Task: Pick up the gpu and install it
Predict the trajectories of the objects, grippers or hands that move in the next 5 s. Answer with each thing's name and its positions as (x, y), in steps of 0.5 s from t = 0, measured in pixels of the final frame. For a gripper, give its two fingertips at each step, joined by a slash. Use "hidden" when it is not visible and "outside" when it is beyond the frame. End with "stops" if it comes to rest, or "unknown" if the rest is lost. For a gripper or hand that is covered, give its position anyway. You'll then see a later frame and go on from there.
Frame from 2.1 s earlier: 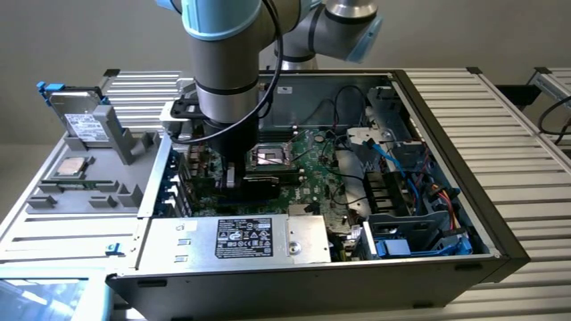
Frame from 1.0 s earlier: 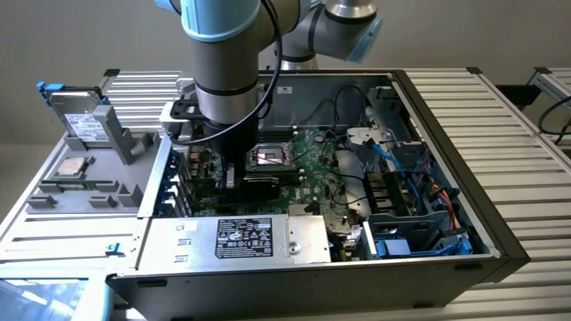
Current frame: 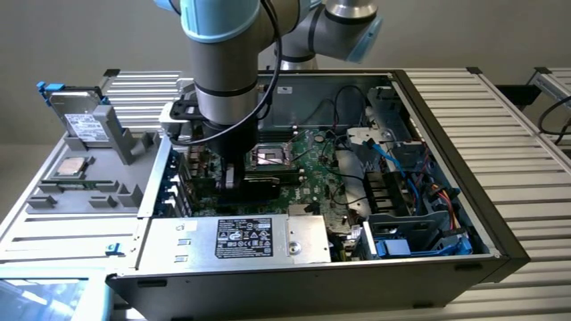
gripper: (240, 185)/(239, 199) (239, 178)/(238, 193) (238, 169)/(236, 185) (237, 161)/(236, 176) (238, 161)/(236, 176) (238, 161)/(236, 176) (238, 162)/(237, 175) (238, 167)/(238, 170) stops

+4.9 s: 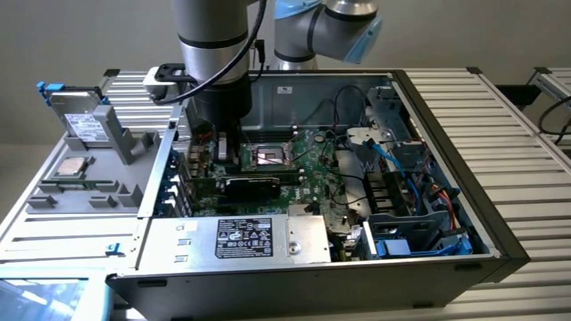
gripper: (236, 169)/(236, 170) (235, 171)/(235, 172) (235, 173)/(235, 174) (235, 175)/(234, 176) (235, 176)/(234, 177) (234, 171)/(234, 172) (238, 171)/(238, 172) (250, 170)/(250, 171) (250, 172)/(250, 173) (250, 175)/(250, 176) (250, 178)/(250, 179)

